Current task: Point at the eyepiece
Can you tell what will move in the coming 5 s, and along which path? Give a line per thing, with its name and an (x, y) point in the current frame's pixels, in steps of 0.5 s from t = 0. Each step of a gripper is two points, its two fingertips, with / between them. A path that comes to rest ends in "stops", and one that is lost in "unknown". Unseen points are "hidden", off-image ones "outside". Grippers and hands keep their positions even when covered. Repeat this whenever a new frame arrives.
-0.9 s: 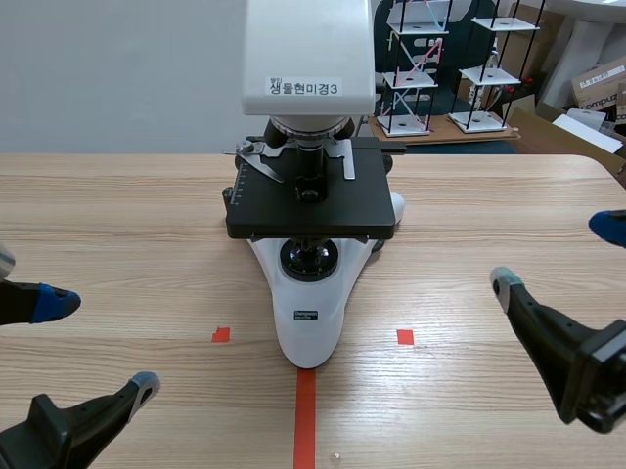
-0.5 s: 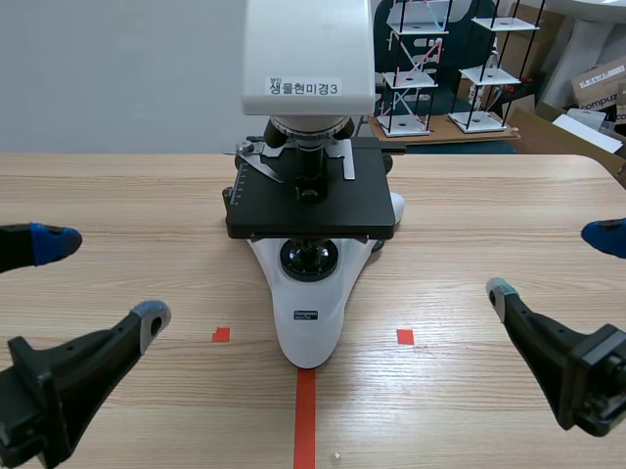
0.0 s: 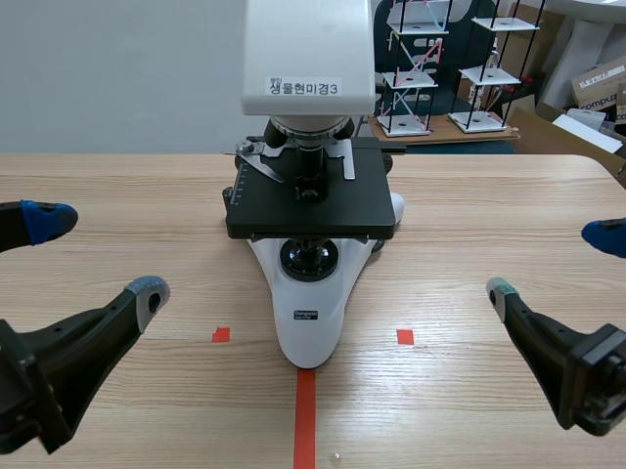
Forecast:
robot's right gripper: (497, 278)/(588, 225) (497, 278)/(588, 225) (598, 179)/outside outside outside outside outside outside outside stops

